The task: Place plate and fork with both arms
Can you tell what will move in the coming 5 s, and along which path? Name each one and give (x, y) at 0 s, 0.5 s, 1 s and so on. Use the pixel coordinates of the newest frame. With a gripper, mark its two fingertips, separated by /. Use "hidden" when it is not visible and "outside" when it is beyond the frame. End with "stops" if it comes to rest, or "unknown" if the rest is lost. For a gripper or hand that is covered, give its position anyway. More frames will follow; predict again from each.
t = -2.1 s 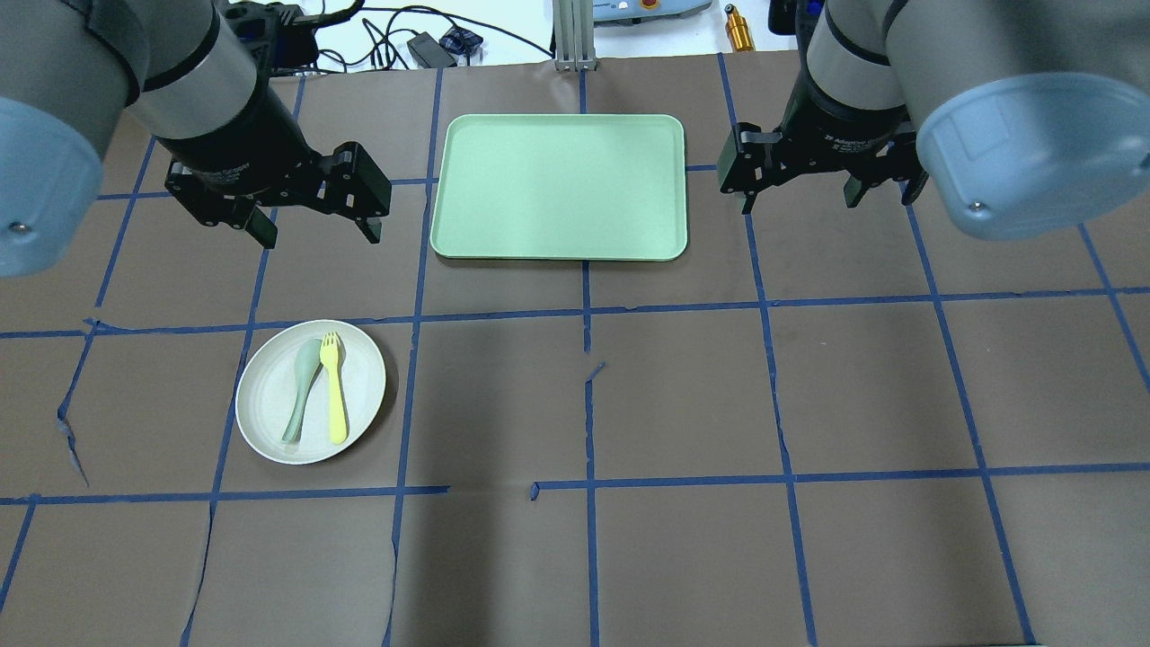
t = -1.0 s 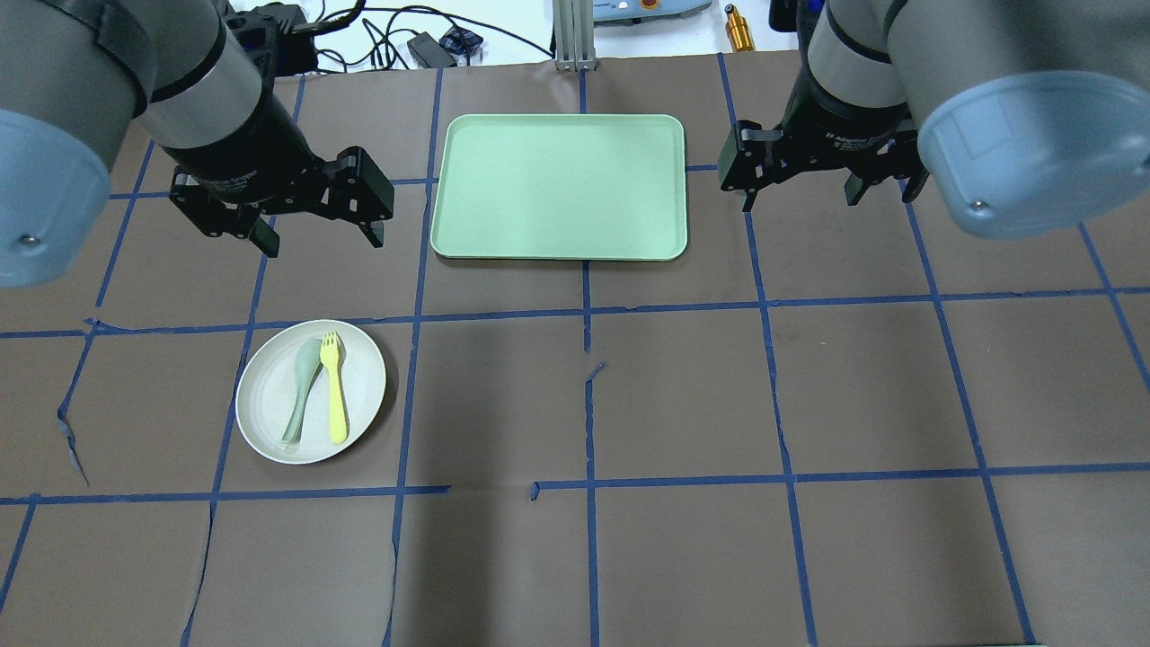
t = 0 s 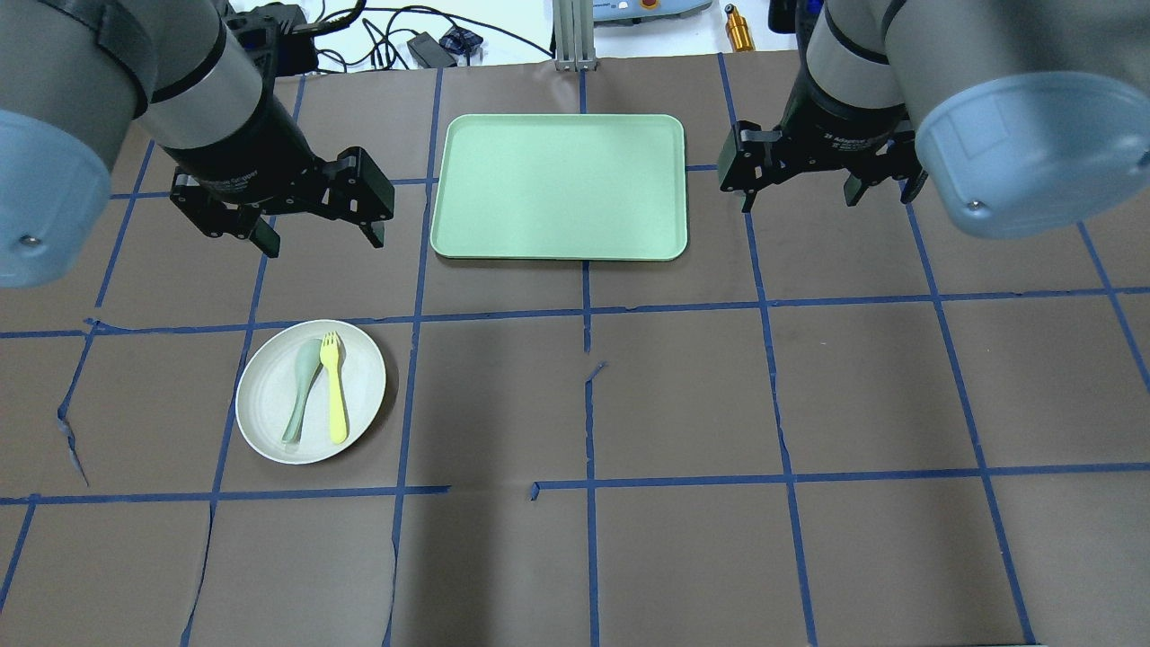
white round plate: (311, 392) (311, 392) (311, 392) (311, 392) (311, 392) (317, 370) (331, 331) (396, 255) (483, 178) (541, 170) (550, 170)
yellow plastic fork: (334, 386) (334, 386) (334, 386) (334, 386) (334, 386) (338, 369) (348, 336) (412, 262) (498, 185) (551, 176) (557, 177)
pale green spoon: (302, 388) (302, 388) (302, 388) (302, 388) (302, 388) (306, 372) (320, 338) (386, 264) (473, 187) (529, 179) (539, 179)
robot's left gripper: (281, 249)/(376, 238) (280, 263)/(371, 252) (231, 335)/(304, 328) (204, 403)/(261, 397) (227, 420)/(258, 416) (243, 418)/(249, 417) (254, 369)/(258, 368) (304, 259)/(307, 258) (421, 182)/(423, 180) (478, 175)/(481, 173) (461, 180)/(488, 169)

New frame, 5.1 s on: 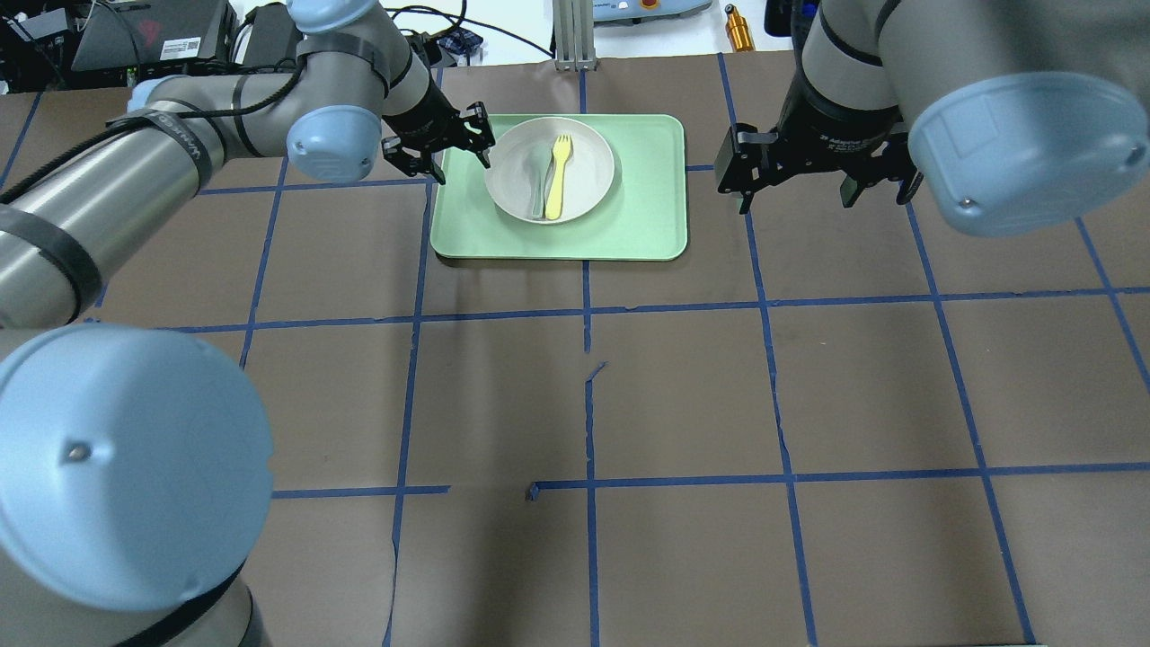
robot's left gripper: (442, 176)/(479, 161) (343, 165)/(420, 144) (333, 231)/(425, 213) (335, 269)/(428, 253) stops
robot's right gripper: (746, 204)/(841, 199) (744, 202)/(839, 197) (740, 202)/(834, 196) (664, 105)/(749, 99) (557, 135)/(624, 134) (535, 186)/(579, 186) (538, 192)/(574, 192) (542, 190)/(574, 191) (553, 189)/(582, 190) stops

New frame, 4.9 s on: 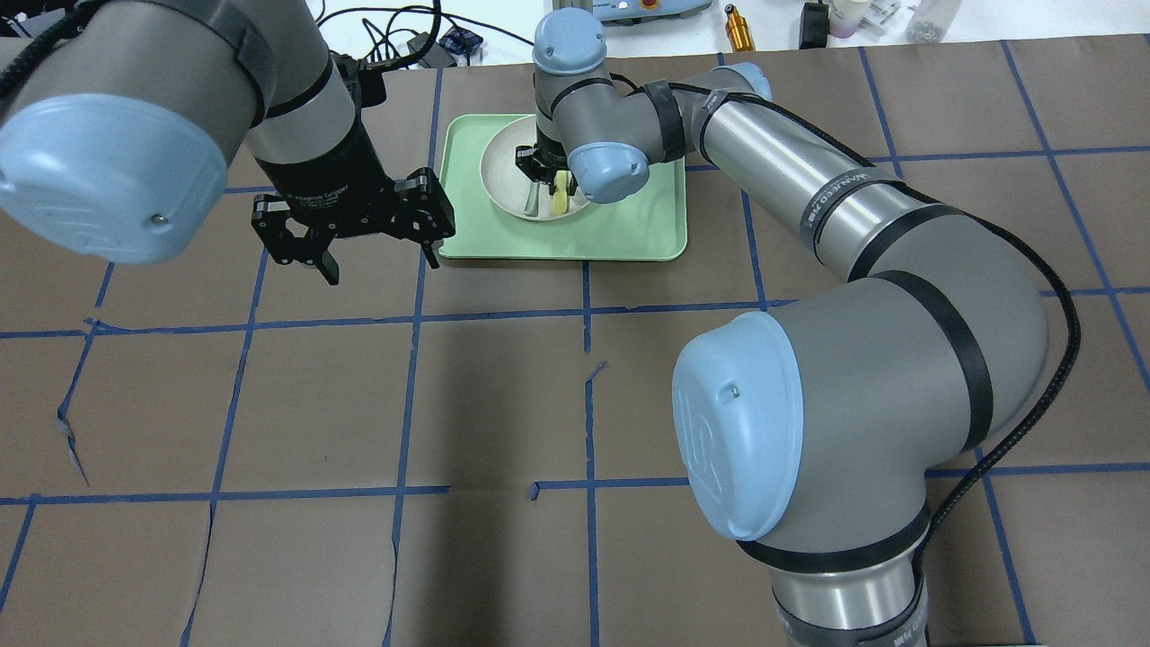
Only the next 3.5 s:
yellow plastic fork: (561, 173) (565, 168) (599, 148) (646, 161) (648, 176) stops
robot's right gripper: (554, 189)/(575, 190) (560, 182)/(572, 183) (587, 162)/(599, 163) (642, 180)/(654, 180) (641, 182)/(682, 181) (680, 161)/(757, 159) (721, 195)/(811, 194) (727, 201)/(821, 200)

